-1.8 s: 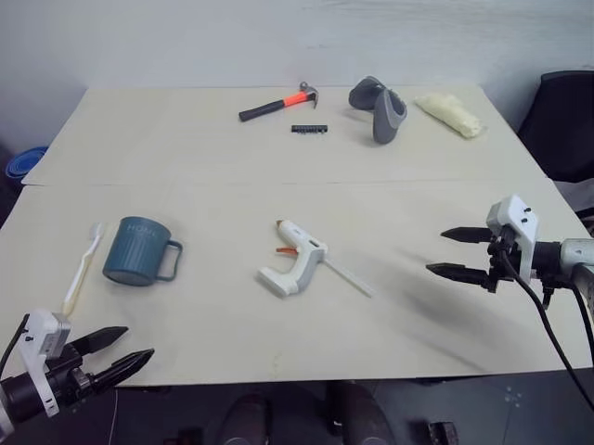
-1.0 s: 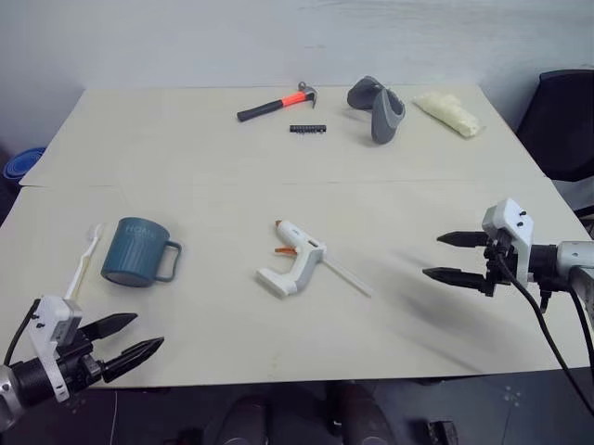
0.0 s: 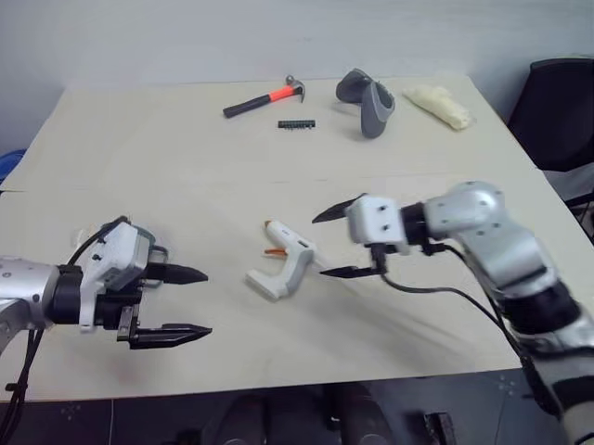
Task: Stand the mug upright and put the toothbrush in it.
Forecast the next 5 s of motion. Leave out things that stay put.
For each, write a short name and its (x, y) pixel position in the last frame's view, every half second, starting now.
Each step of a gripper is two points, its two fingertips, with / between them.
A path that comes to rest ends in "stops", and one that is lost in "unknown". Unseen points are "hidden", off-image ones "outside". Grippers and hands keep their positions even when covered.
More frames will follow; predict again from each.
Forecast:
white glue gun: (291, 260) (287, 259) (285, 259) (291, 259) (384, 268) (488, 268) (509, 261) (507, 264) (510, 270) stops
blue mug: (125, 256) (121, 257) (118, 258) (118, 258) (127, 253) (130, 253) (122, 257) (123, 256) (125, 253) (113, 253) (107, 253)
left gripper: (209, 278)/(213, 330) (205, 286)/(217, 338) (203, 287)/(219, 338) (205, 277)/(221, 327) (260, 254)/(270, 305) (309, 243)/(311, 296) (293, 237)/(297, 289) (225, 241)/(252, 278) (156, 253)/(208, 274) (126, 258)/(188, 277) (120, 261)/(176, 277)
right gripper: (311, 222)/(319, 273) (285, 245)/(307, 286) (268, 261)/(297, 295) (271, 266)/(291, 291) (363, 264)/(366, 289) (472, 257)/(459, 281) (469, 223)/(452, 254) (389, 209)/(383, 253) (340, 231)/(343, 278) (335, 233)/(337, 280) (334, 231)/(335, 278)

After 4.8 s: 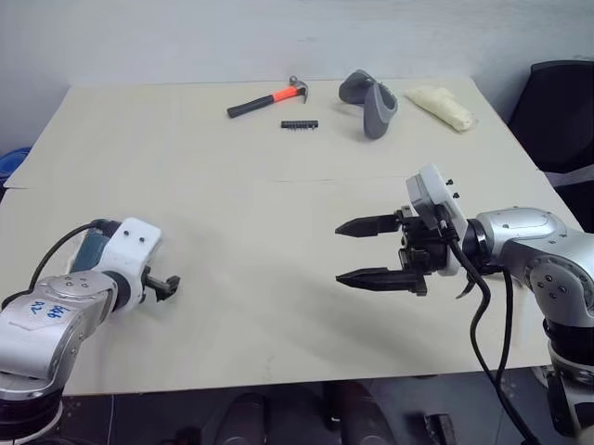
blue mug: (105, 253) (109, 254) (113, 255) (113, 254) (103, 258) (120, 241) (210, 186) (297, 204) (286, 220) (277, 230) (280, 229)
left gripper: (114, 261)/(179, 279) (128, 259)/(171, 273) (141, 257)/(163, 266) (133, 256)/(153, 261) (116, 273)/(149, 284) (136, 253)/(148, 258) (224, 203)/(231, 209) (300, 221)/(309, 227) (287, 239)/(301, 254) (235, 253)/(259, 279) (87, 254)/(123, 272)
right gripper: (334, 231)/(335, 278) (334, 230)/(335, 279) (333, 230)/(336, 279) (333, 231)/(335, 278) (328, 232)/(329, 279) (329, 230)/(330, 277) (343, 223)/(339, 267) (384, 212)/(373, 249) (379, 216)/(369, 254) (367, 220)/(360, 261) (345, 218)/(344, 265)

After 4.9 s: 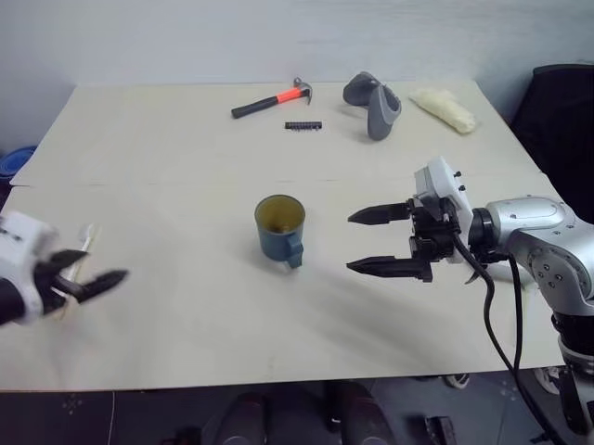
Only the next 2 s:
white and yellow toothbrush: (73, 273) (66, 276) (59, 280) (129, 220) (256, 119)
left gripper: (89, 253)/(129, 273) (76, 259)/(101, 271) (64, 265)/(73, 270) (134, 211)/(139, 215) (255, 118)/(261, 123)
right gripper: (347, 220)/(346, 265) (336, 213)/(336, 265) (325, 206)/(327, 264) (340, 204)/(337, 258) (368, 202)/(357, 248)

